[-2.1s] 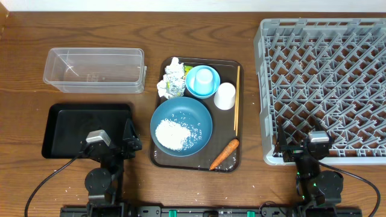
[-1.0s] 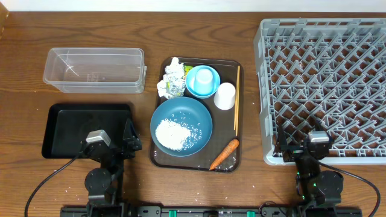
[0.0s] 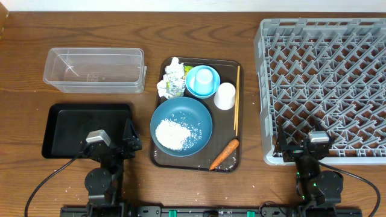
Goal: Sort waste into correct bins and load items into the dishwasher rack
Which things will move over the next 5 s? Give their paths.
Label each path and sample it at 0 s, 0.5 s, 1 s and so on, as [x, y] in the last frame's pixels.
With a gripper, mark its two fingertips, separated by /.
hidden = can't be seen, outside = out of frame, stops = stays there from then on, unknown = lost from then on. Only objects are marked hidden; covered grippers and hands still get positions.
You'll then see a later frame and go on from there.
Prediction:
dark blue plate: [181, 127] [181, 127] [181, 127] [181, 127] [181, 127] [181, 127] [181, 127] [181, 127] [181, 125] [180, 121] [179, 116]
white rice: [174, 134] [174, 134] [174, 134] [174, 134] [174, 134] [174, 134] [174, 134] [174, 134] [173, 133] [173, 128] [172, 124]
robot's left gripper: [100, 126]/[129, 120] [131, 125]/[149, 124] [138, 127]/[158, 128] [146, 121]/[171, 116] [163, 127]/[193, 128] [181, 119]/[211, 124] [186, 126]/[214, 131] [196, 132]/[216, 138] [203, 133]/[210, 135] [206, 133]/[207, 133] [207, 126]/[208, 126]

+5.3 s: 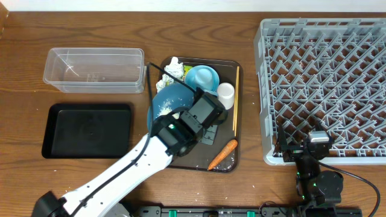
dark blue plate: [179, 113] [151, 107] [120, 100] [100, 96] [92, 99] [89, 97] [87, 101] [77, 104] [75, 107] [74, 107] [90, 109]
white rice: [171, 121] [147, 116] [121, 113] [103, 112] [94, 116] [90, 118] [91, 126] [90, 130] stops
robot's left gripper: [205, 122]/[206, 122] [177, 102]/[178, 103] [137, 80]/[138, 80] [114, 76]/[115, 76] [101, 79]/[101, 78] [91, 79]/[91, 78] [83, 83]/[83, 83] [66, 88]/[66, 88] [61, 93]/[60, 92] stops

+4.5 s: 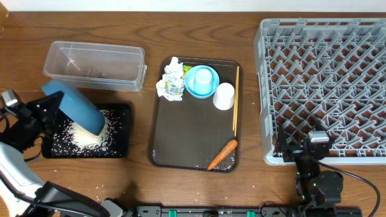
dark blue plate: [74, 107] [90, 109] [106, 111] [150, 116] [166, 121] [176, 124] [182, 128] stops
robot's left gripper: [62, 94]/[62, 94] [62, 94]/[61, 94] [87, 95]/[87, 94] [162, 114]/[162, 114] [195, 122]/[196, 122] [203, 125]/[204, 126] [200, 127]/[213, 130] [214, 144]/[230, 157] [218, 143]/[232, 158] [221, 143]/[234, 157] [221, 145]/[233, 158]

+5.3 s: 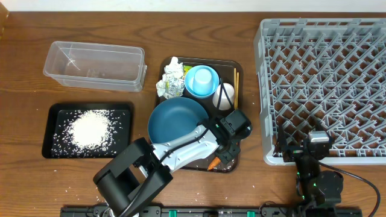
orange carrot: [223, 154] [224, 148] [194, 128] [125, 110] [89, 120] [88, 124] [89, 129] stops
robot's left gripper: [224, 146]/[232, 155] [228, 146]/[232, 151] [208, 113]/[213, 117] [105, 100]/[111, 97] [78, 117]/[81, 112] [77, 121]/[80, 116] [75, 127]/[80, 119] [83, 118]/[88, 110] [54, 134]/[64, 105] [44, 137]/[53, 106] [33, 146]/[41, 114]
robot's right gripper: [280, 124]/[314, 122] [280, 124]/[314, 122] [280, 124]/[314, 122] [280, 124]/[314, 122] [280, 124]/[314, 122] [280, 124]/[314, 122] [280, 124]/[314, 122] [280, 124]/[314, 122] [280, 124]/[314, 122] [280, 124]/[314, 122] [272, 125]/[300, 114]

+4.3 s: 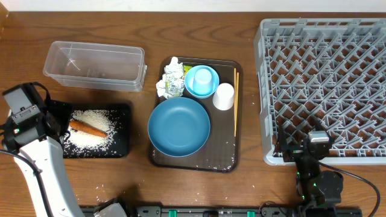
robot's left gripper: [53, 141]/[61, 110] [34, 145]/[42, 113] stops
robot's right gripper: [280, 124]/[314, 122] [281, 120]/[314, 117] [284, 133]/[305, 114] [301, 107]/[325, 83] [224, 52]/[247, 47] [201, 82]/[229, 74] [208, 87]/[236, 79] [211, 92]/[238, 84] [210, 95]/[236, 87] [212, 97]/[232, 90] [215, 97]/[230, 92]

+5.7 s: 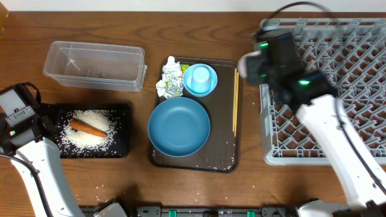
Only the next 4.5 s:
pale pink-white cup: [251, 64] hidden [384, 103] [380, 110] stops
robot's right gripper: [253, 60]/[272, 59] [369, 52]/outside outside [376, 68]/outside [258, 54]/[278, 49] [193, 77]/[219, 70] [192, 79]/[217, 75] [190, 81]/[212, 77] [188, 74]/[213, 70] [188, 75]/[211, 71]

